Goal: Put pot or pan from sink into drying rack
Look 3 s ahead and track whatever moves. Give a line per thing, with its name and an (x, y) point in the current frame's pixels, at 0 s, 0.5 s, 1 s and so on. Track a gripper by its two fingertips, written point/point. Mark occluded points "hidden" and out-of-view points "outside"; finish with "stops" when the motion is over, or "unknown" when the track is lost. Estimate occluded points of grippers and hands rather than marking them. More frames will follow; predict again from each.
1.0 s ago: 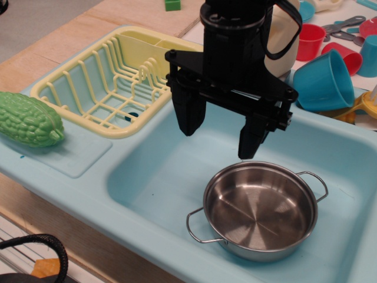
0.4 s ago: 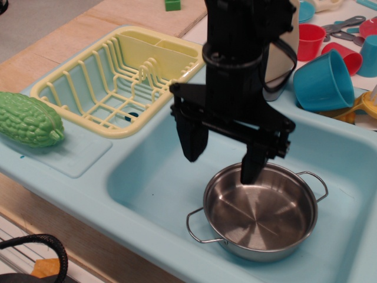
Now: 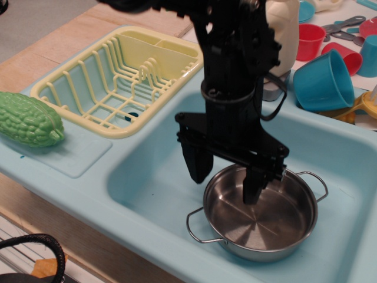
steel pot with two handles: (260, 212) (259, 213) (257, 216) (237, 140) (199, 82) (161, 63) (123, 55)
black robot gripper: (199, 182)/(250, 203) (202, 203)/(231, 218) (199, 205)/(210, 211) (180, 135)/(191, 141) (147, 82)/(158, 88) (112, 65)/(123, 70) (75, 57)/(86, 63)

